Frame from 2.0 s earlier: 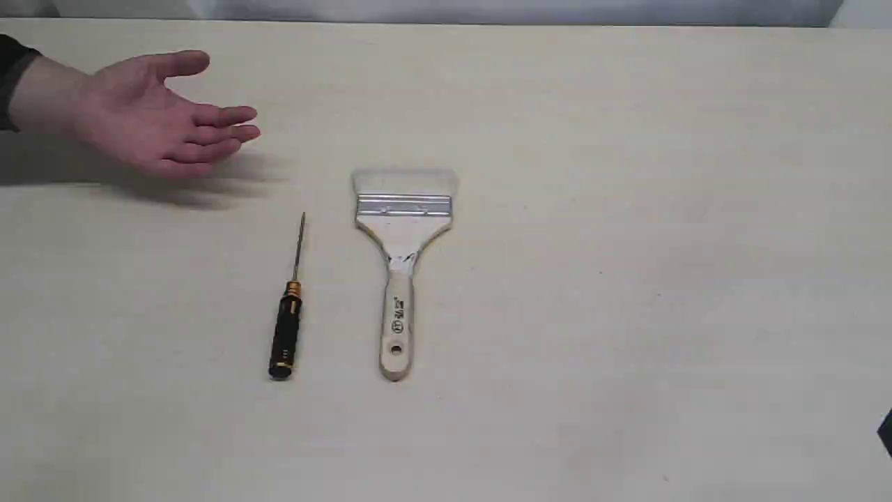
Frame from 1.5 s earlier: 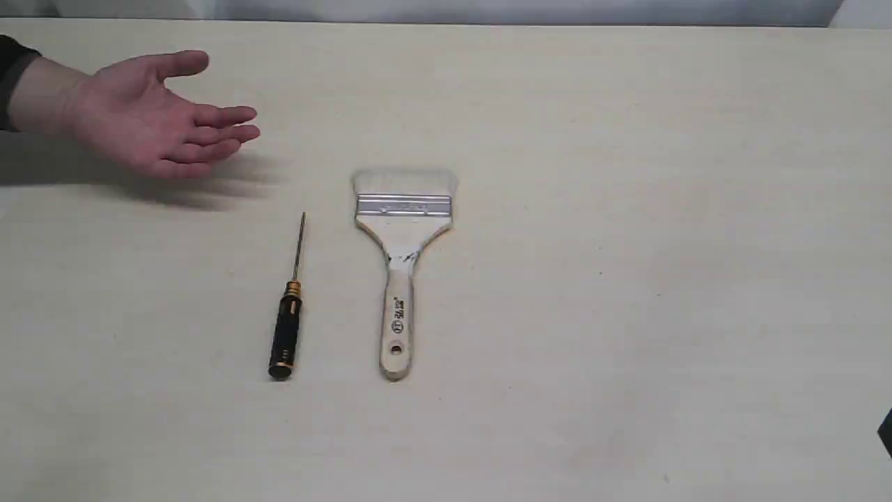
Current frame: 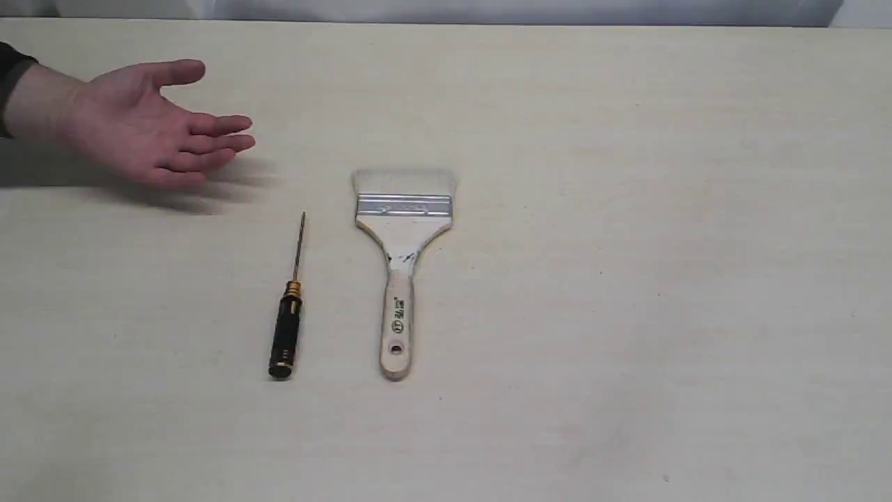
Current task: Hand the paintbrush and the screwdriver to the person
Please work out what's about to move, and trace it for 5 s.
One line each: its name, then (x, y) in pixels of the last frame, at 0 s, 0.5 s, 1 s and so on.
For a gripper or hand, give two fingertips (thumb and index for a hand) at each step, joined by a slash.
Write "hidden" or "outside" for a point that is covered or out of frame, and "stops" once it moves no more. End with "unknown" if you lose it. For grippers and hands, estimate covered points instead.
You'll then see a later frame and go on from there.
wide paintbrush with wooden handle: (401, 265) (401, 265) (401, 265) (401, 265) (401, 265) (401, 265) (401, 264) (399, 258) (464, 262) (450, 199) (192, 35)
person's hand: (203, 68)/(251, 121) (203, 67)/(251, 121) (203, 64)/(252, 119) (204, 67)/(251, 120) (205, 67)/(251, 120) (203, 64)/(251, 118) (201, 62)/(250, 116) (204, 70)/(252, 123) (208, 74)/(255, 127) (213, 79)/(259, 132) (203, 59)/(269, 120)
robot's right gripper: outside outside outside outside (537, 194)/(602, 175) (386, 258)/(449, 246) (371, 284)/(432, 274) (378, 280)/(419, 271) (470, 287)/(497, 273) (451, 225)/(480, 209) (138, 30)/(182, 16)

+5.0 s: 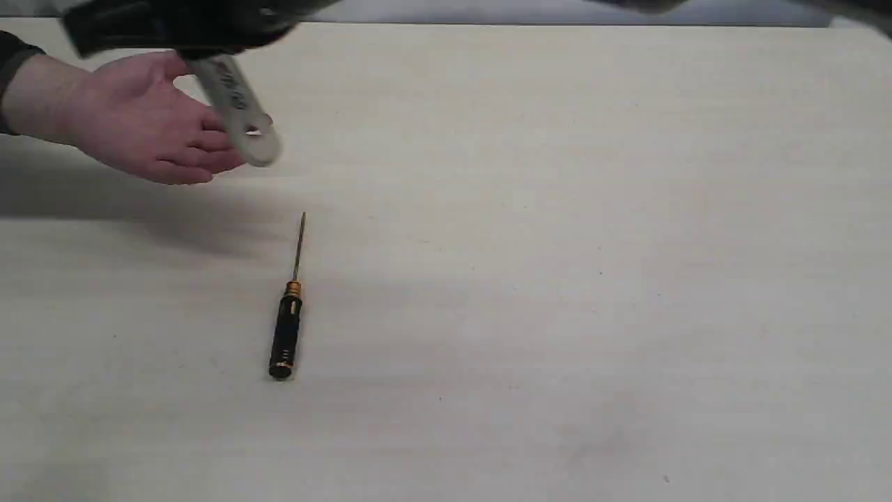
wide paintbrush with wooden handle: (192, 35) (124, 158) (67, 156) hidden hidden hidden hidden hidden hidden hidden hidden
black and gold screwdriver: (290, 303) (290, 303) (290, 303) (290, 303) (290, 303) (283, 314) (237, 255) (118, 32) (79, 99) (56, 139) hidden
person's hand: (203, 59)/(269, 120) (195, 109)/(258, 177) (100, 95)/(158, 219) outside outside outside (144, 24)/(195, 84) (137, 25)/(206, 110) (83, 79)/(155, 155) (50, 112)/(124, 183) outside
robot's right gripper: (138, 30)/(182, 16) (119, 186)/(164, 161) (139, 116)/(217, 86) (175, 156)/(252, 131) (264, 314)/(322, 283) (275, 349)/(312, 330) (242, 294)/(265, 280) (99, 53)/(134, 43) (93, 155)/(155, 127) outside outside

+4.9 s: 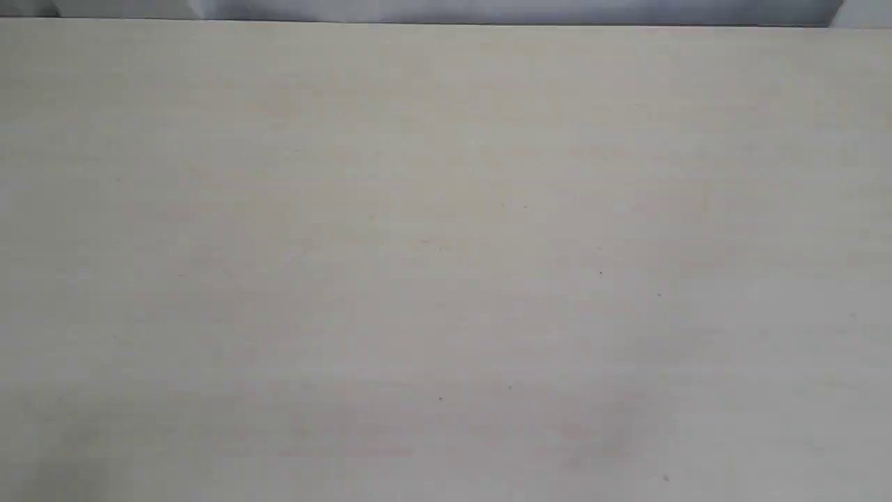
robot's right gripper: outside outside outside (620, 168)/(626, 159) (607, 401)/(612, 393) (581, 396)/(585, 387) (872, 191)/(878, 190) outside outside outside outside

